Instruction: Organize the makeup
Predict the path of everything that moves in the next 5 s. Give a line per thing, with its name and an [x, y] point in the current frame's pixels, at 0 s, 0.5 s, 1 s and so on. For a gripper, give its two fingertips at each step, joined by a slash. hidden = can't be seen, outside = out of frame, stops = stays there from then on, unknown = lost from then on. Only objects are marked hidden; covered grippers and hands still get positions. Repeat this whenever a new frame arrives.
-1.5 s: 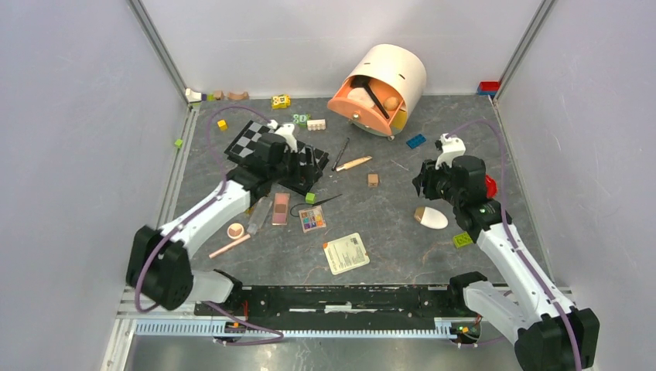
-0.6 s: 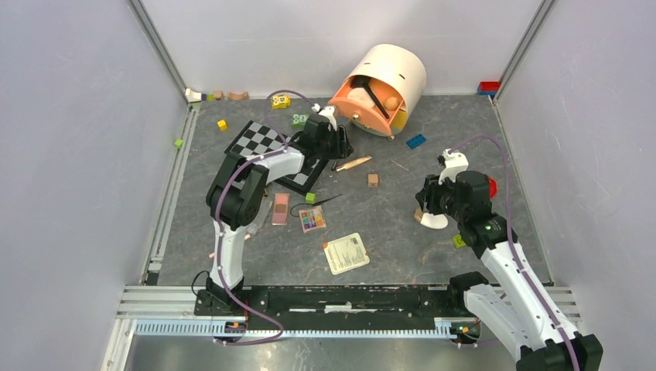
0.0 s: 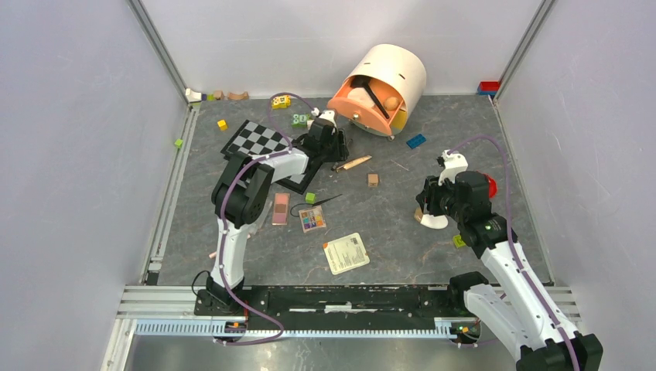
thin dark makeup pencil: [340, 155] [340, 155] [340, 155] [338, 160] [335, 168] [332, 176] [350, 182] [373, 181] [387, 185] [393, 184] [400, 156]
robot's left gripper: [333, 154]/[347, 153] [331, 153]/[344, 153] [332, 156]/[344, 156] [335, 162]/[342, 162] [336, 165]/[337, 165] [329, 187]/[330, 187] [349, 190]/[350, 190] [369, 189]/[369, 189] [386, 197]/[386, 197] [392, 196]/[392, 196] [378, 196]/[390, 197]
robot's right gripper: [417, 197]/[428, 195] [417, 197]/[428, 195] [417, 197]/[427, 195] [417, 197]/[427, 195] [417, 197]/[427, 195] [417, 198]/[427, 196] [397, 191]/[412, 190] [391, 186]/[398, 188] [390, 187]/[393, 190] [392, 188]/[392, 188] [398, 165]/[399, 165]

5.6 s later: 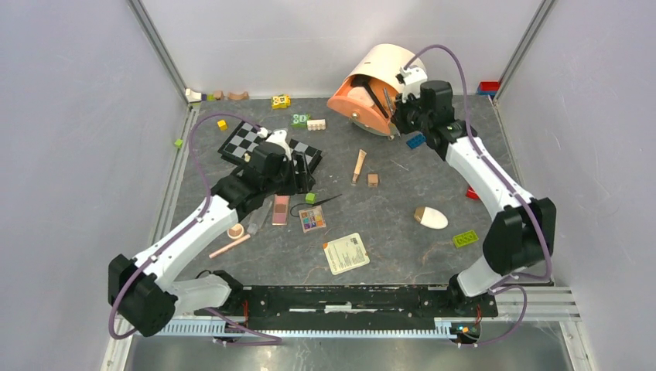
thin dark makeup pencil: [391, 111] [378, 83] [369, 91] hidden hidden hidden hidden hidden hidden hidden hidden
robot's left gripper: [292, 182]/[313, 181] [268, 179]/[292, 181] [266, 179]/[291, 181] [266, 179]/[292, 181] [266, 179]/[292, 182] [271, 182]/[296, 185] [266, 207]/[291, 205] [240, 209]/[267, 198] [241, 197]/[262, 186] [243, 195]/[266, 184] [257, 195]/[275, 186]
robot's right gripper: [395, 117]/[395, 117] [384, 93]/[384, 93] [375, 102]/[377, 100] [373, 102]/[379, 98] [387, 74]/[395, 71] [389, 133]/[397, 129] [368, 197]/[373, 192] [361, 216]/[367, 211] [362, 216]/[368, 211] stops

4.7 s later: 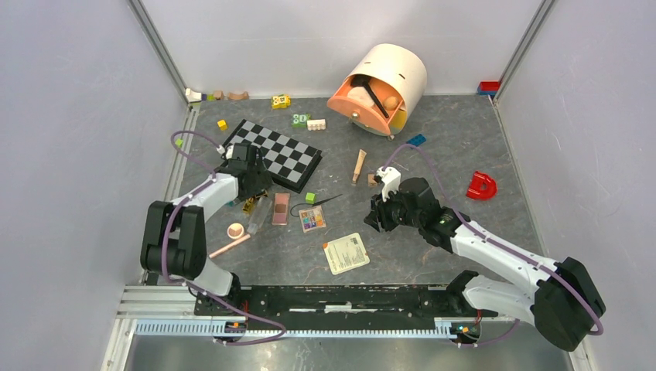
gold and black lipstick: [250, 204] [254, 205] [256, 203] [258, 203] [259, 202] [261, 201] [264, 199] [269, 199] [275, 201] stops
robot's left gripper: [245, 197]/[267, 186] [266, 193]/[284, 185] [267, 190]/[287, 181] [255, 193]/[276, 183] [249, 198]/[268, 189] [267, 193]/[285, 186] [248, 188]/[267, 177] [240, 195]/[259, 183] [266, 189]/[285, 180] [261, 183]/[281, 173] [242, 183]/[261, 172]

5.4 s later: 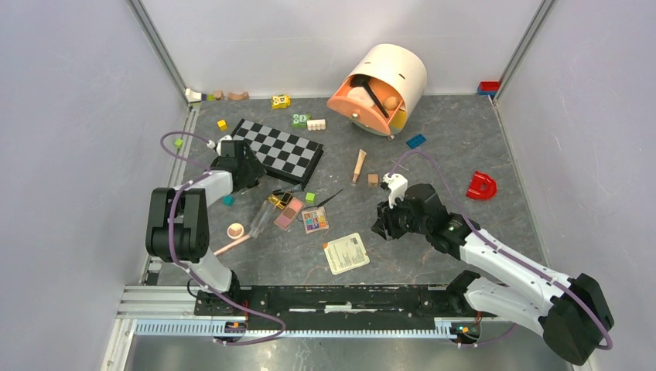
robot's left gripper: [243, 184]/[261, 172] [248, 181]/[266, 170] [251, 192]/[269, 181] [255, 195]/[262, 191] [261, 193]/[261, 193] [265, 186]/[265, 186] [276, 178]/[276, 178] [247, 191]/[255, 187] [249, 201]/[261, 197] [251, 199]/[257, 197] [255, 198]/[256, 198]

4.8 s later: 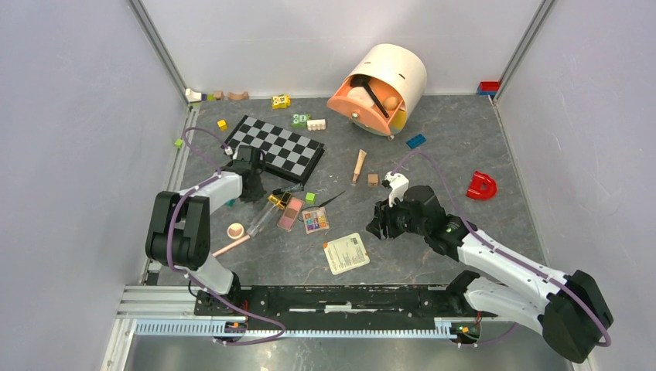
thin white makeup stick: hidden hidden hidden hidden [331, 192] [354, 205] [358, 203] [361, 202] hidden hidden hidden
robot's left gripper: [253, 198]/[256, 197] [256, 199]/[256, 199] [255, 184]/[255, 184] [270, 182]/[270, 182] [333, 197]/[333, 197] [355, 207]/[355, 207] [359, 207]/[359, 207] [360, 210]/[360, 210] [362, 210]/[362, 210] [354, 205]/[366, 213] [299, 178]/[319, 182]
robot's right gripper: [367, 227]/[377, 221] [366, 227]/[377, 221] [366, 227]/[377, 221] [366, 225]/[377, 219] [359, 204]/[378, 197] [364, 190]/[383, 194] [365, 191]/[377, 195] [365, 192]/[372, 194] [366, 195]/[367, 196] [371, 191]/[371, 191] [384, 126]/[384, 126]

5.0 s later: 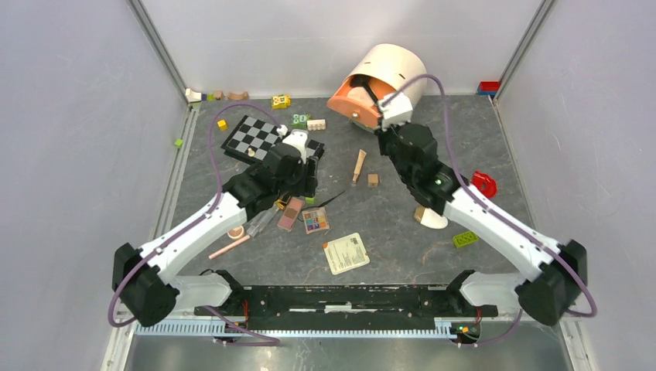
robot's left gripper: [296, 178]/[316, 183] [274, 186]/[298, 191] [271, 186]/[296, 190] [270, 185]/[295, 190] [255, 197]/[285, 197] [238, 225]/[267, 214] [227, 238]/[251, 220] [225, 232]/[248, 214] [221, 255]/[237, 231] [222, 259]/[223, 229] [224, 260]/[220, 234]
robot's right gripper: [383, 122]/[383, 122] [373, 87]/[373, 87] [365, 82]/[371, 77] [365, 65]/[378, 55] [382, 114]/[397, 108] [376, 189]/[387, 185] [374, 198]/[385, 192] [373, 201]/[385, 195] stops

